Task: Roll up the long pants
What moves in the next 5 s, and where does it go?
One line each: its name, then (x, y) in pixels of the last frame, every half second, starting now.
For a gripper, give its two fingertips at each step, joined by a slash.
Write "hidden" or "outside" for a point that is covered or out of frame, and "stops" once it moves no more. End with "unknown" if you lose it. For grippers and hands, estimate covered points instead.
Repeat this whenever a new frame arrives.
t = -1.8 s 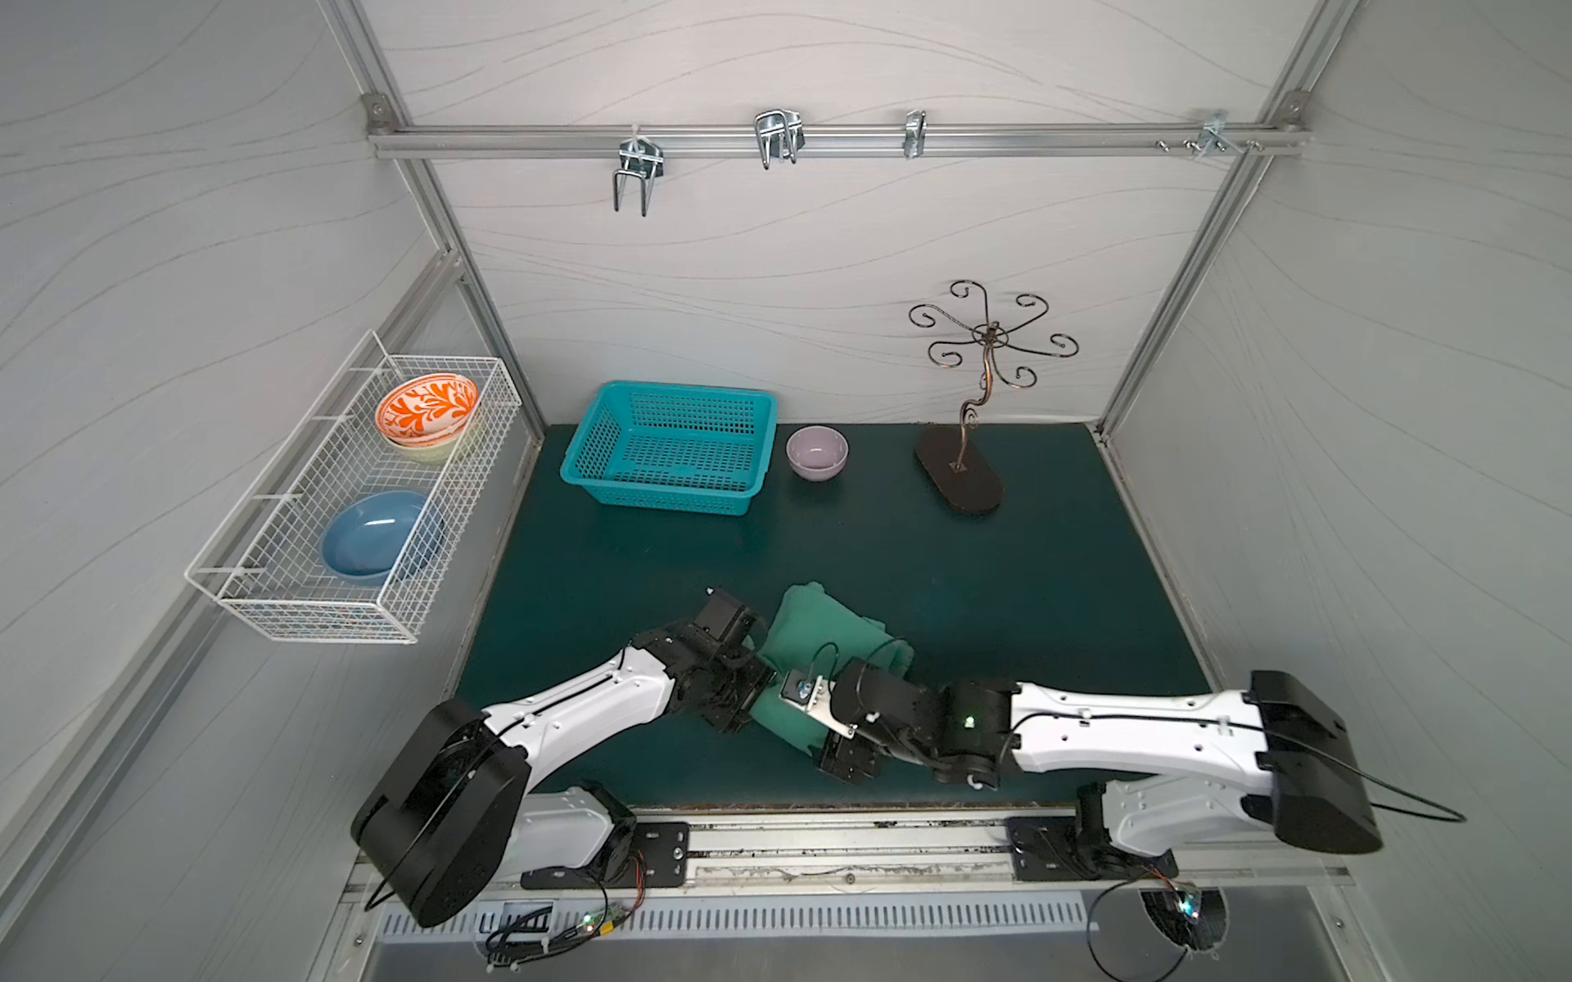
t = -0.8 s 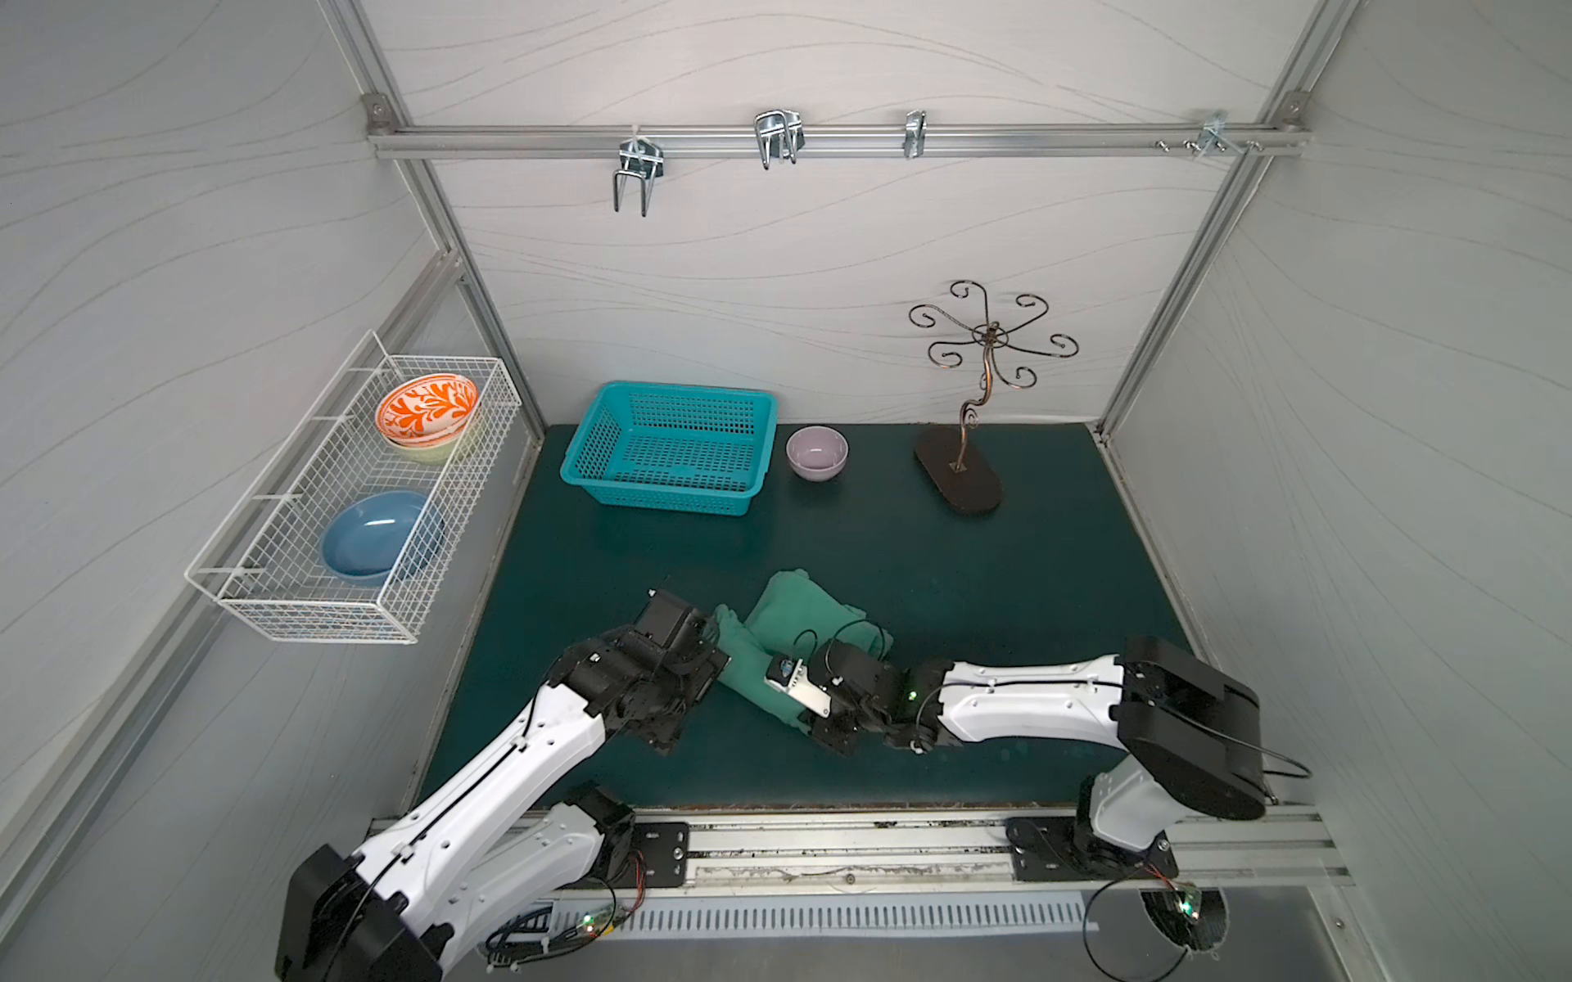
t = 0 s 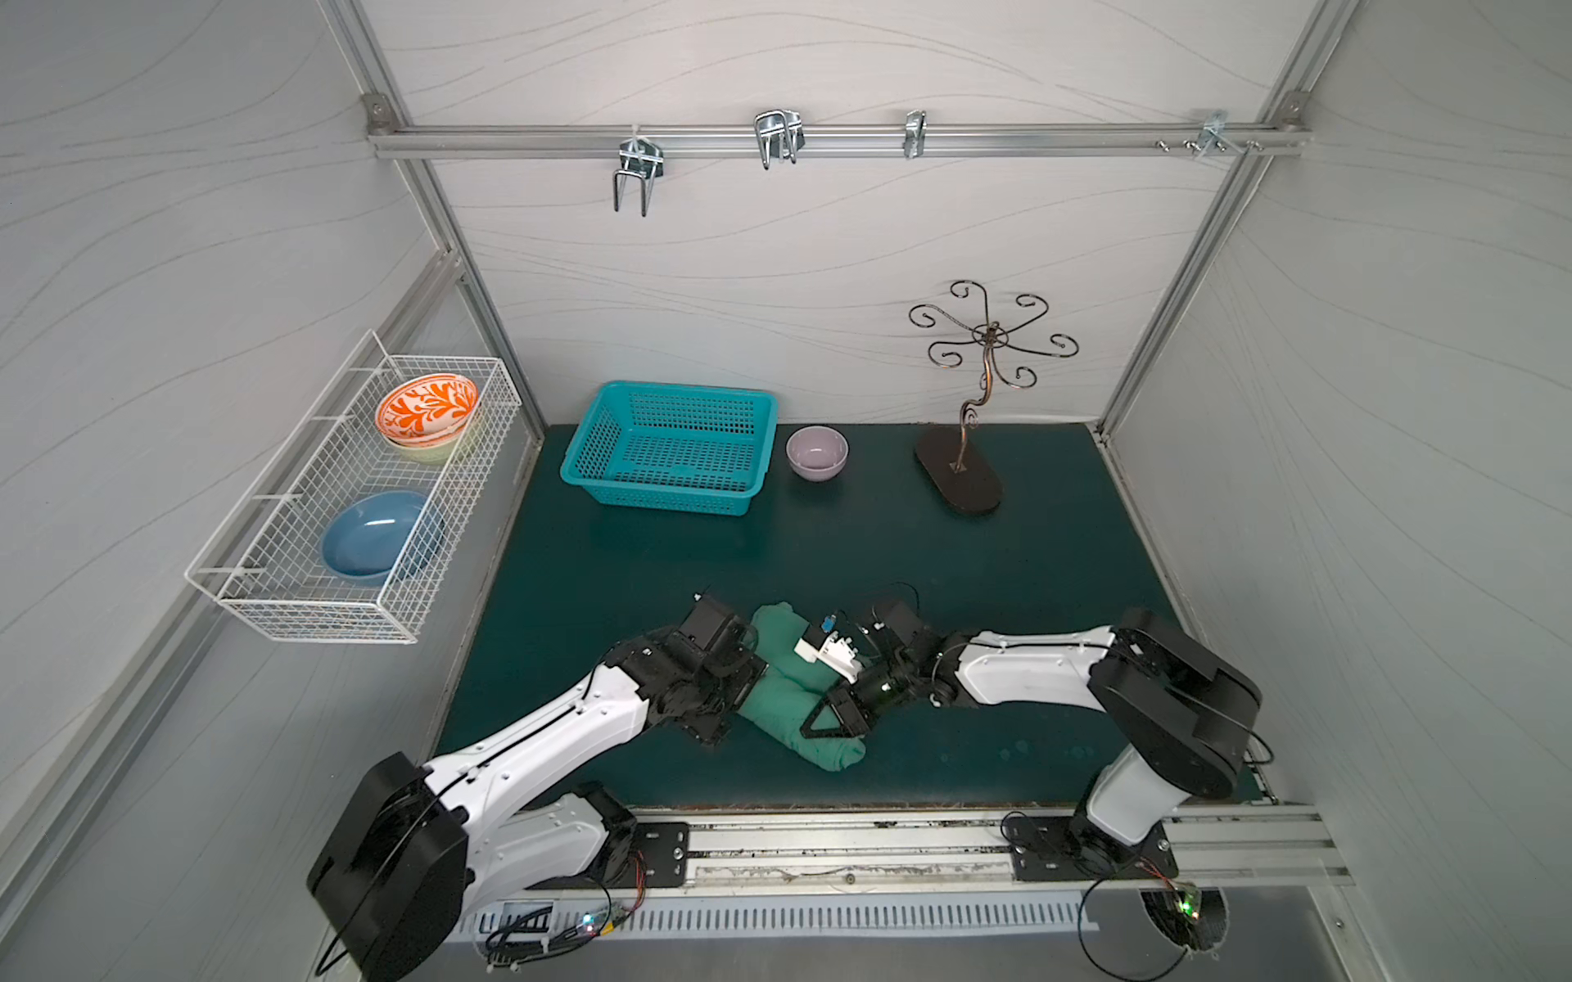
green long pants: (798, 690) (811, 685) (813, 682) (803, 670) (816, 685) (824, 681) (825, 675) (825, 665) (832, 661) (842, 663) (845, 663)
robot's left gripper: (730, 724)/(764, 676) (752, 715)/(782, 673) (751, 715)/(782, 673) (722, 704)/(761, 649) (748, 706)/(784, 659) (771, 695)/(803, 653) (775, 694)/(806, 650) (753, 697)/(791, 646) (775, 694)/(809, 641) (806, 675)/(832, 632) (812, 664)/(827, 640)
robot's right gripper: (805, 733)/(811, 726) (818, 708)/(847, 668) (814, 742)/(829, 694) (820, 712)/(828, 696) (821, 710)/(828, 702) (847, 692)/(876, 667) (824, 730)/(847, 681) (831, 701)/(845, 678) (834, 689)/(846, 675) stops

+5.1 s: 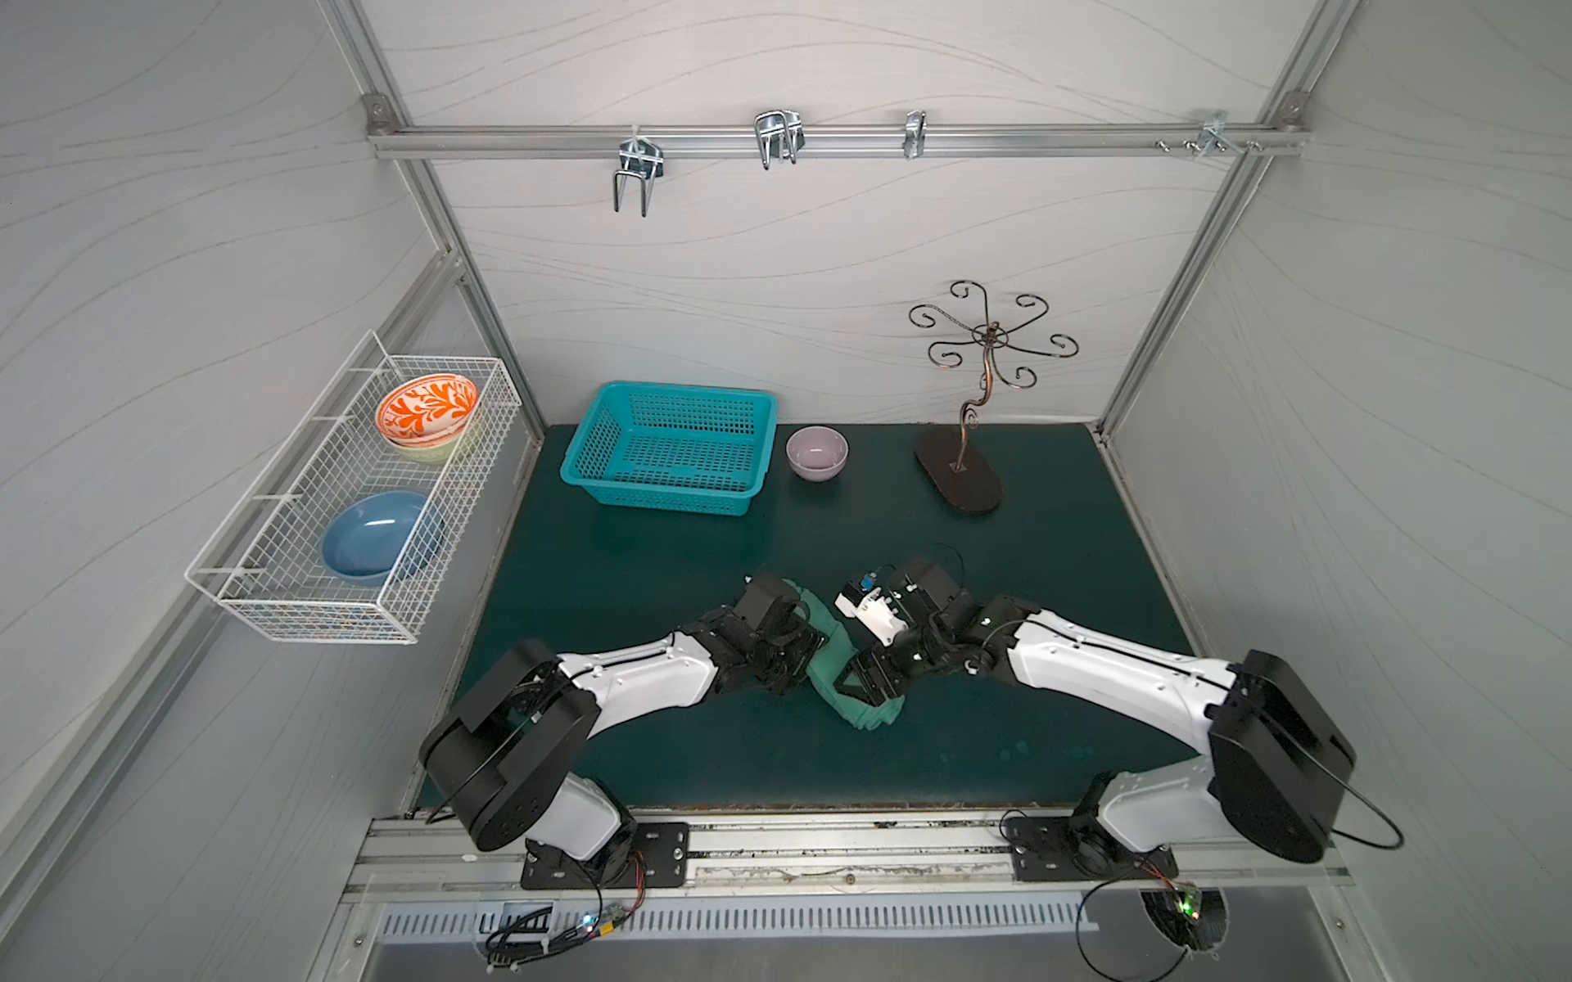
green long pants: (845, 663) (831, 662) (817, 660) (814, 659) (816, 660) (818, 656) (809, 638) (766, 576) (730, 462) (705, 450) (693, 458)
robot's left gripper: (812, 664)/(827, 640) (812, 663)/(826, 640) (777, 665)/(797, 632) (748, 669)/(781, 617) (776, 672)/(806, 621) (796, 660)/(817, 622) (797, 650)/(814, 618) (745, 576)/(756, 541) (703, 449)/(708, 415) (686, 448)/(689, 417) (684, 476)/(688, 428)
robot's right gripper: (837, 687)/(864, 662) (835, 707)/(874, 665) (825, 689)/(840, 671) (822, 691)/(836, 673) (821, 692)/(836, 674) (822, 690)/(837, 672) (828, 687)/(868, 643) (923, 595)/(979, 576) (946, 591)/(1002, 580) stops

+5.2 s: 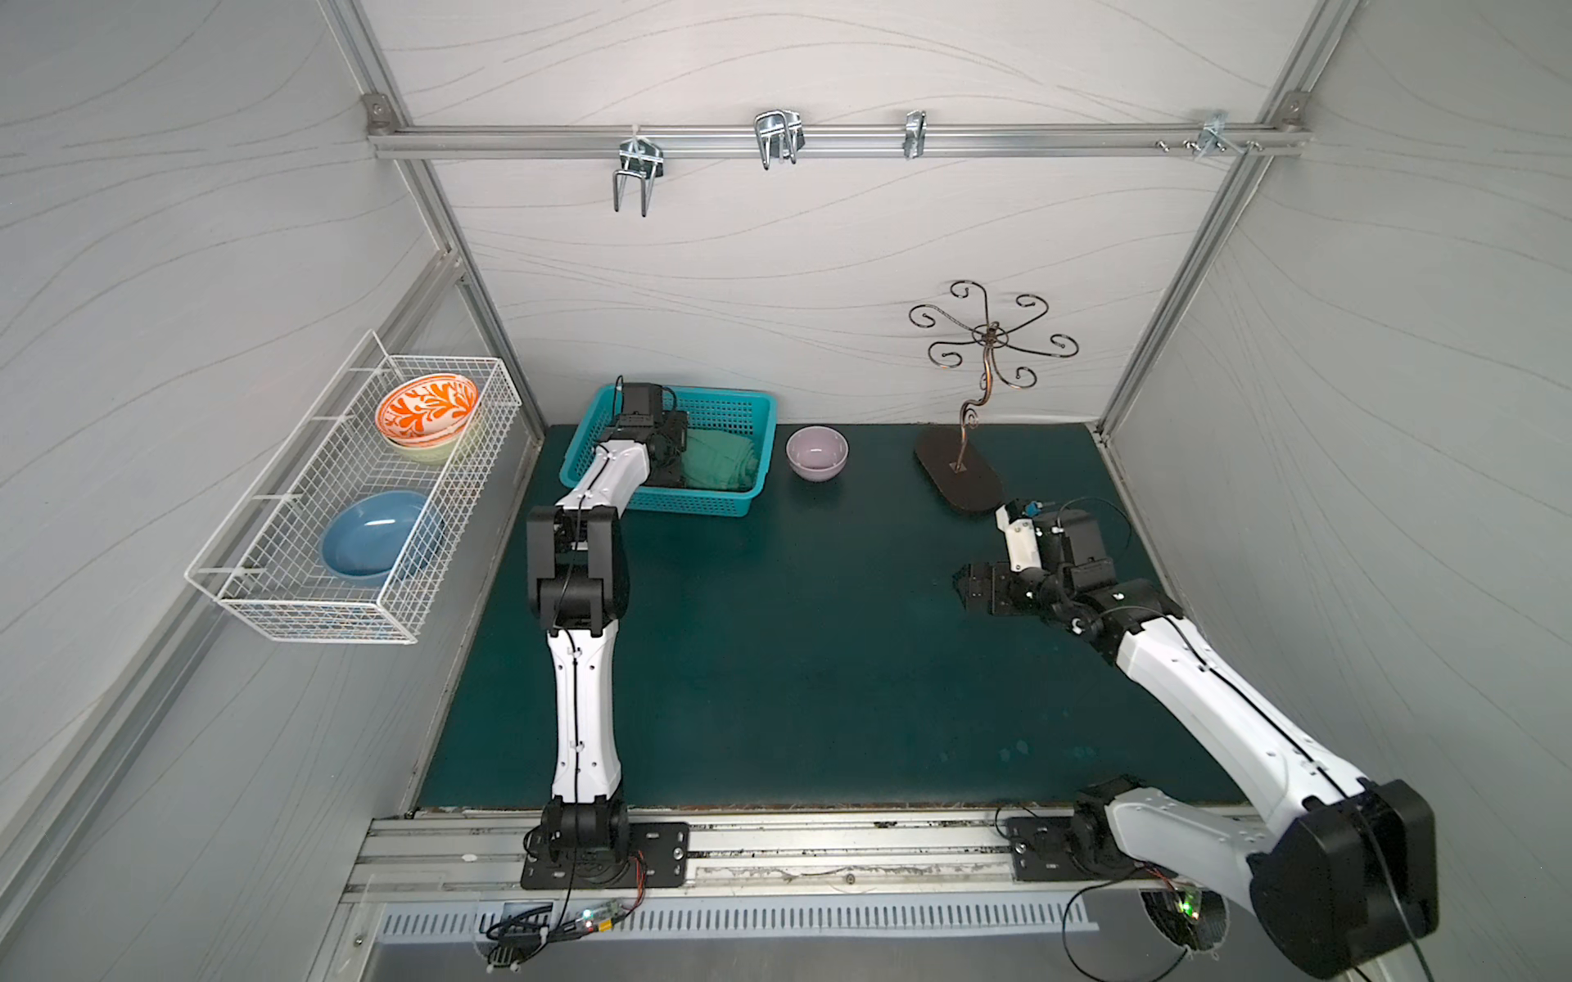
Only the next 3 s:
robot's left gripper: (681, 476)/(685, 427) (657, 474)/(661, 420) (637, 535)/(673, 486) (573, 623)/(635, 600) (588, 594)/(647, 581) (609, 569)/(666, 563) (609, 569)/(666, 563)
robot's right gripper: (956, 580)/(1011, 578) (962, 582)/(1018, 579) (980, 579)/(1038, 582) (1015, 588)/(1078, 593) (1026, 575)/(1086, 582) (987, 570)/(1038, 566) (984, 559)/(1035, 555)

